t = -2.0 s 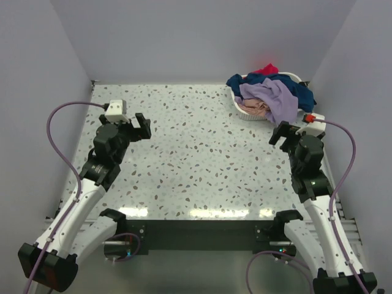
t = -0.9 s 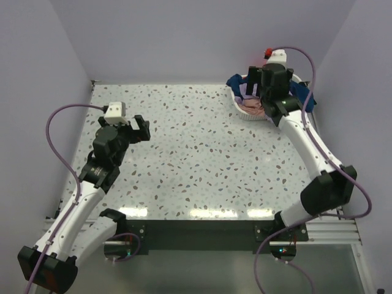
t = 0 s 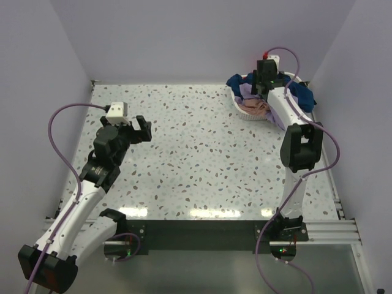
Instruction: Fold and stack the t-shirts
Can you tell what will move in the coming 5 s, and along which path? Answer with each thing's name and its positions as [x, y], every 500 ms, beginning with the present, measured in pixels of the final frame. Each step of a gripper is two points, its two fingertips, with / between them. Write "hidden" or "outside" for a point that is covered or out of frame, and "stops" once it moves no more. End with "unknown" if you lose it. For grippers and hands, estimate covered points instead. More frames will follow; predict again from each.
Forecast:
lavender t-shirt: [272, 101] [272, 92] [273, 79] [275, 86] [277, 94] [277, 93] [276, 92] [275, 87] [277, 78] [277, 74] [258, 76]
dusty pink t-shirt: [257, 107] [258, 101] [258, 91] [258, 95] [257, 99] [257, 99] [257, 99] [258, 99] [257, 110] [254, 121] [254, 121]
robot's right gripper: [260, 90]/[275, 91] [271, 78]/[271, 78] [284, 43]/[284, 43] [274, 45]/[277, 46] [261, 69]/[278, 69] [261, 83]/[277, 84] [268, 81]/[272, 81] [282, 52]/[283, 52] [304, 18]/[305, 18] [306, 12]/[306, 12] outside

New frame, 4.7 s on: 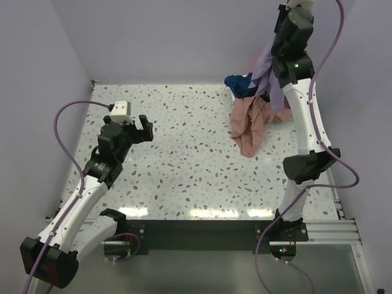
lavender t-shirt: [274, 72] [244, 80] [214, 87] [190, 109] [180, 159] stops
dusty pink t-shirt: [254, 121] [254, 121] [254, 121] [254, 121] [254, 121] [254, 121] [254, 119] [259, 101] [263, 94] stops
robot's left gripper: [129, 123]/[152, 123] [129, 123]/[152, 123] [129, 123]/[152, 123] [127, 123]/[149, 122] [132, 127]/[154, 126] [155, 149]/[175, 151] [158, 155]/[177, 157] [157, 154]/[176, 156] [171, 160]/[190, 167] [182, 173]/[198, 182] [198, 178]/[198, 178]
robot's right gripper: [294, 10]/[294, 10] outside outside [176, 77]/[176, 77] [233, 125]/[254, 127] [243, 137]/[262, 141] [249, 144]/[252, 145] [260, 71]/[260, 71] [255, 92]/[274, 98] [248, 124]/[267, 129] [246, 132]/[264, 136]

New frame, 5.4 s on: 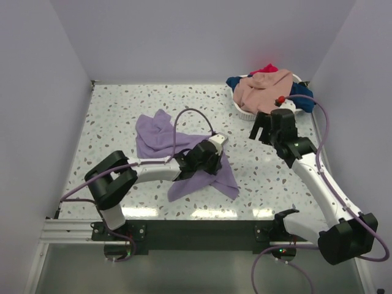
lavender t-shirt: [185, 157] [200, 155] [200, 154] [200, 154] [199, 153] [196, 150] [196, 150] [196, 150] [196, 149] [196, 141] [202, 147]
robot's left gripper: [221, 166]/[221, 166] [220, 138]/[237, 147] [143, 143]/[163, 139] [139, 146]/[159, 141] [137, 150]/[156, 144] [139, 157]/[155, 152] [139, 157]/[151, 153] [138, 158]/[149, 154] [149, 152]/[149, 152] [131, 112]/[131, 112] [130, 98]/[131, 98]
robot's right gripper: [253, 131]/[272, 136] [262, 132]/[282, 137] [216, 176]/[233, 171] [205, 192]/[220, 187] [210, 186]/[211, 186] [226, 163]/[226, 163] [227, 162]/[227, 162] [229, 163]/[229, 163] [231, 162]/[231, 162] [253, 125]/[253, 125] [285, 97]/[285, 97]

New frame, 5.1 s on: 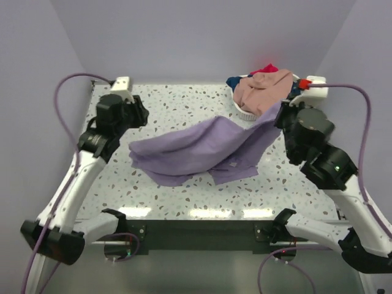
lavender t-shirt: [205, 151] [205, 167] [205, 167] [205, 167] [206, 167] [206, 153] [208, 115] [219, 94] [209, 135] [198, 124] [203, 96]
robot's left gripper: [140, 112]/[149, 112] [154, 142]/[171, 144] [172, 171]/[186, 175] [180, 170]/[193, 172] [187, 167]/[191, 167] [182, 143]/[182, 144] [141, 70]/[141, 70] [45, 39]/[45, 39] [68, 45]/[68, 45] [130, 63]/[131, 63] [108, 61]/[108, 61]
robot's right gripper: [281, 99]/[281, 99] [258, 119]/[259, 119] [256, 125]/[256, 125] [255, 126]/[255, 126] [256, 126]/[256, 126] [264, 120]/[264, 120] [282, 77]/[282, 77] outside [385, 33]/[385, 33] [245, 45]/[245, 44] [292, 36]/[292, 36]

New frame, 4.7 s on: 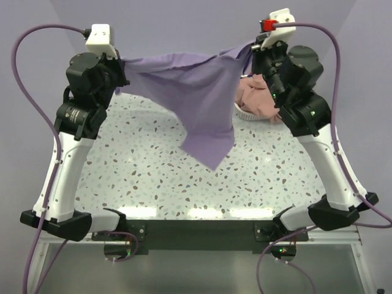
lavender t-shirt: [193, 96] [211, 96] [225, 140] [180, 146] [171, 152] [170, 152] [173, 148] [177, 144] [180, 140] stops
robot's left gripper: [123, 61]/[123, 61] [91, 65]/[91, 65] [101, 80]/[101, 80] [81, 116]/[100, 106] [90, 104]/[110, 94] [112, 134]/[129, 125] [119, 143]/[135, 134] [123, 132]/[139, 123] [139, 115]/[155, 109] [138, 104]/[156, 100] [131, 133]/[151, 129]
robot's right gripper: [255, 40]/[256, 40] [344, 37]/[344, 37] [345, 23]/[345, 23] [194, 44]/[213, 37] [202, 79]/[224, 70] [187, 116]/[203, 108] [183, 122]/[198, 115] [190, 119]/[205, 115] [203, 108]/[218, 107] [203, 109]/[218, 108] [192, 119]/[209, 114]

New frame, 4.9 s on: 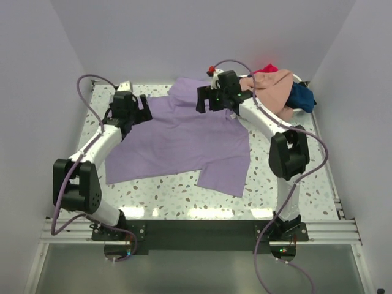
lavender t-shirt: [179, 137] [179, 137] [180, 133] stops
robot's left gripper: [129, 118]/[149, 113] [134, 141]/[152, 137] [136, 131]/[153, 126] [137, 120]/[154, 115] [97, 146]/[114, 133] [100, 165]/[112, 154] [99, 160]/[106, 153] [101, 156]/[105, 151] [104, 155]/[105, 153] [109, 157]/[109, 157] [109, 159]/[109, 159]
robot's right gripper: [197, 110]/[213, 106] [193, 135]/[209, 131] [192, 130]/[207, 126] [190, 118]/[205, 116] [197, 116]/[213, 113] [207, 127]/[224, 124] [211, 132]/[228, 129] [213, 134]/[231, 131] [214, 137]/[232, 135] [217, 145]/[234, 142] [231, 169]/[248, 168]

